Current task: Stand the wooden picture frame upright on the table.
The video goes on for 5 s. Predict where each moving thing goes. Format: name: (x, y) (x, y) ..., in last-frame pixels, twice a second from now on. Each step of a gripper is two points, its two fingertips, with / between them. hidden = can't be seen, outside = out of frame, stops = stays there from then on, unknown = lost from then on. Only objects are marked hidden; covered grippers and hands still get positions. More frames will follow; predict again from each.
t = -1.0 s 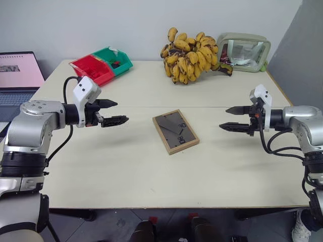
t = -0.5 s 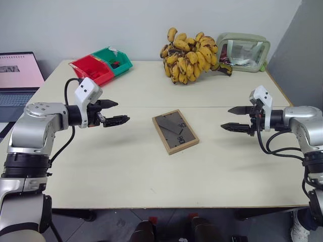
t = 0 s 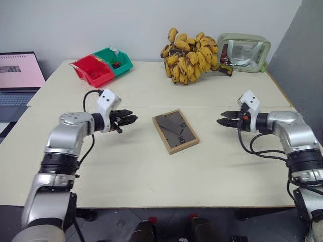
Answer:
wooden picture frame: (176, 132) (176, 132) (165, 134) (161, 143) (164, 149) (165, 151) (165, 151) (158, 152) (158, 147) (161, 118) (162, 104)
left gripper: (138, 117)/(133, 112) (153, 122)/(151, 120) (152, 126)/(150, 124) (145, 151)/(143, 149) (139, 160)/(138, 158) (144, 160)/(142, 163) (156, 161)/(152, 167) (164, 162)/(161, 167) (164, 158)/(162, 161) (165, 134)/(163, 137) (164, 122)/(163, 125)
right gripper: (217, 120)/(221, 114) (199, 125)/(201, 123) (181, 135)/(183, 133) (179, 143)/(180, 142) (187, 146)/(189, 144) (189, 141)/(190, 140) (181, 144)/(183, 143) (174, 148)/(176, 146) (176, 143)/(178, 141) (190, 116)/(194, 109) (180, 104)/(186, 94)

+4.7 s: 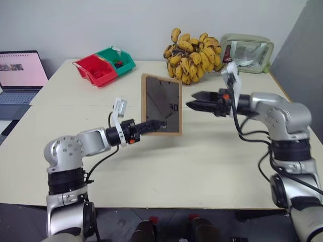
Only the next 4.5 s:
wooden picture frame: (161, 106) (162, 103) (163, 99) (168, 105) (170, 111) (175, 110) (179, 110) (176, 106) (160, 102) (149, 120)
left gripper: (165, 123)/(164, 126) (164, 121)/(163, 124) (163, 118)/(162, 122) (166, 122)/(164, 125) (167, 124)/(165, 128) (173, 123)/(171, 127) (170, 123)/(167, 130) (158, 128)/(150, 132) (144, 138)/(127, 130) (143, 147)/(126, 136)
right gripper: (186, 104)/(191, 96) (176, 104)/(182, 93) (166, 105)/(172, 91) (189, 110)/(197, 91) (203, 110)/(210, 87) (189, 110)/(190, 93) (189, 105)/(188, 95) (183, 107)/(184, 100) (163, 117)/(167, 112) (153, 134)/(157, 129)

